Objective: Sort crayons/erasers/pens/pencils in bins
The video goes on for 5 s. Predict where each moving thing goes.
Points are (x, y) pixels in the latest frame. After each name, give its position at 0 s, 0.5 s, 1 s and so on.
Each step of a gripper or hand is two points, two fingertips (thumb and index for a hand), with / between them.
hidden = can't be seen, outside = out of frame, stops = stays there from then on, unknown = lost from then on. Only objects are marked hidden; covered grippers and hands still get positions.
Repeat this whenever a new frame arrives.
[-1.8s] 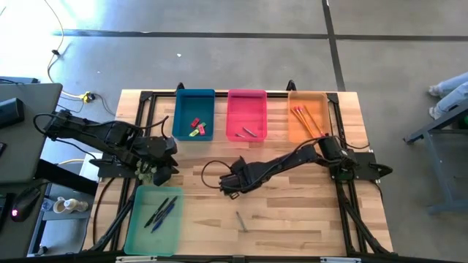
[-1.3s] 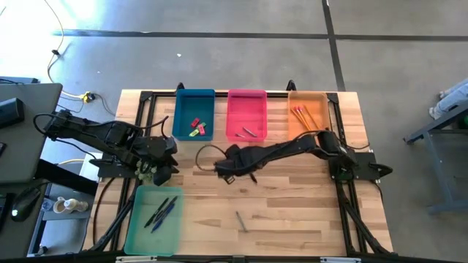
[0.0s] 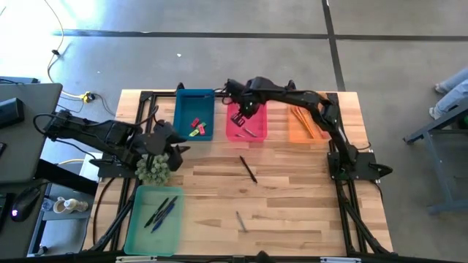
robot's left gripper: (186, 142)/(189, 148) (192, 129)/(196, 134) (195, 126)/(199, 131) (198, 129)/(202, 134) (196, 130)/(202, 139) (185, 144)/(189, 153) (182, 156)/(184, 167) (179, 163)/(179, 174) stops
robot's right gripper: (247, 115)/(247, 115) (248, 111)/(248, 111) (247, 119)/(247, 119) (247, 119)/(250, 115) (251, 119)/(254, 114) (247, 137)/(249, 132) (245, 150)/(247, 144) (252, 166)/(255, 160) (248, 173)/(253, 169) (248, 175)/(253, 172) (249, 176)/(253, 173)

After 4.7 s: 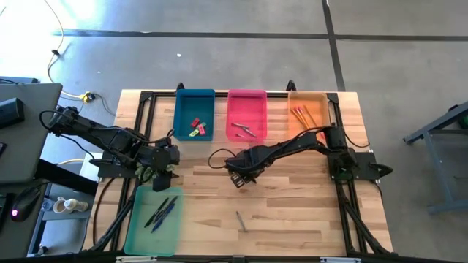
black pen: (249, 169) hidden hidden hidden hidden hidden hidden (215, 169) (212, 169) (206, 164) (203, 162)
robot's left gripper: (178, 165)/(178, 177) (178, 165)/(178, 177) (179, 165)/(178, 176) (177, 168)/(176, 180) (176, 170)/(175, 182) (181, 173)/(179, 185) (191, 169)/(190, 181) (200, 163)/(199, 177) (205, 154)/(204, 167) (205, 155)/(204, 164) (204, 158)/(204, 159)
robot's right gripper: (247, 177)/(252, 174) (255, 174)/(257, 173) (259, 173)/(259, 173) (257, 180)/(258, 180) (250, 183)/(250, 183) (237, 178)/(238, 178) (226, 169)/(226, 168) (222, 169)/(222, 168) (214, 168)/(215, 168) (210, 166)/(210, 166) (209, 165)/(209, 165)

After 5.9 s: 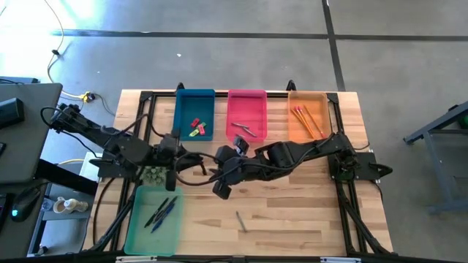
black pen: (202, 164) (187, 177) (168, 197) (161, 203) hidden hidden (156, 202) stops
robot's left gripper: (204, 160)/(204, 161) (192, 169)/(192, 170) (173, 194)/(174, 195) (163, 211)/(163, 212) (154, 210)/(155, 211) (154, 208)/(156, 213) (152, 207)/(154, 213) (156, 200)/(157, 206) (156, 199)/(157, 206) (153, 200)/(153, 207) (154, 191)/(152, 198)
robot's right gripper: (211, 170)/(215, 162) (221, 172)/(226, 163) (225, 179)/(231, 172) (227, 188)/(232, 181) (227, 203)/(233, 196) (230, 211)/(236, 205) (233, 218)/(240, 213) (236, 221)/(243, 217) (240, 221)/(246, 219) stops

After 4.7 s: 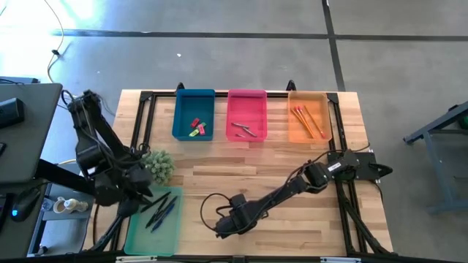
gray crayon: hidden hidden hidden hidden hidden (244, 117) (246, 114) (247, 113) (250, 116) (254, 111) (257, 107)
robot's left gripper: (152, 198)/(151, 205) (154, 189)/(152, 195) (152, 177)/(149, 184) (153, 165)/(150, 171) (156, 149)/(154, 156) (155, 143)/(153, 149) (161, 148)/(160, 153) (163, 147)/(162, 151) (166, 138)/(166, 139) (177, 141)/(177, 141) (181, 147)/(181, 147)
robot's right gripper: (245, 219)/(245, 219) (240, 219)/(240, 219) (228, 203)/(228, 203) (230, 178)/(230, 178) (236, 135)/(236, 135) (241, 113)/(241, 113) (244, 112)/(244, 112) (245, 113)/(245, 113) (245, 112)/(248, 109) (244, 112)/(248, 109) (238, 111)/(242, 108)

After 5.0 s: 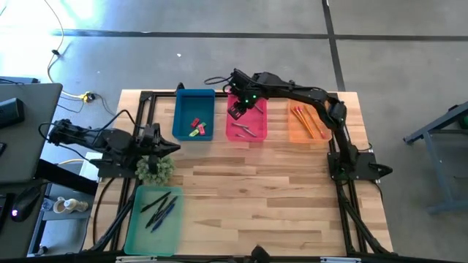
robot's left gripper: (181, 147)/(181, 147) (179, 156)/(179, 156) (177, 164)/(177, 164) (181, 165)/(181, 165) stops
robot's right gripper: (238, 111)/(242, 108) (229, 108)/(233, 105) (226, 106)/(230, 103) (241, 96)/(245, 91) (275, 96)/(277, 90) (287, 112)/(290, 107) (288, 129)/(290, 124) (289, 140)/(289, 135) (290, 148)/(289, 144) stops

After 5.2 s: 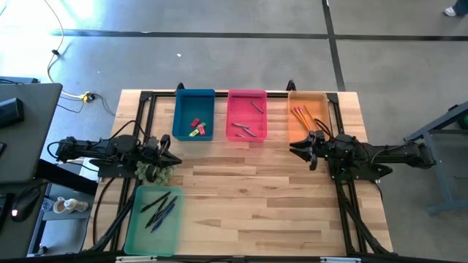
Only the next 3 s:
human hand: outside outside outside outside outside (27, 247)/(36, 235) (26, 226)/(38, 213)

